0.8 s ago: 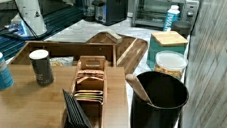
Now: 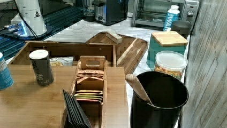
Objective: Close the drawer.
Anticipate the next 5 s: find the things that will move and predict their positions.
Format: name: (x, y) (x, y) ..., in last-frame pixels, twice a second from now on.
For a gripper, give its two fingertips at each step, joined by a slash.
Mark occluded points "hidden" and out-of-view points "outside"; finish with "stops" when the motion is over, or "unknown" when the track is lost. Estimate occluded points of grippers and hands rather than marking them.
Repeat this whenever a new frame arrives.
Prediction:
wooden drawer: (66, 58) (66, 58) (66, 58) (66, 58) (66, 58) (66, 58) (66, 58) (66, 59) (65, 59) (62, 67) (60, 74)
black robot gripper: outside outside (116, 16)/(116, 14) (111, 23)/(111, 21) (103, 34)/(103, 32) (94, 39)/(94, 37) (85, 43)/(85, 42) (78, 46)/(78, 45) (71, 48)/(72, 47) (76, 54)/(77, 52) (82, 60)/(82, 58)

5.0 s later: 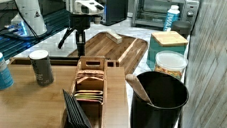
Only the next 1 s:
black robot gripper: (82, 60)/(82, 58) (82, 64)/(83, 62) (83, 67)/(83, 65)

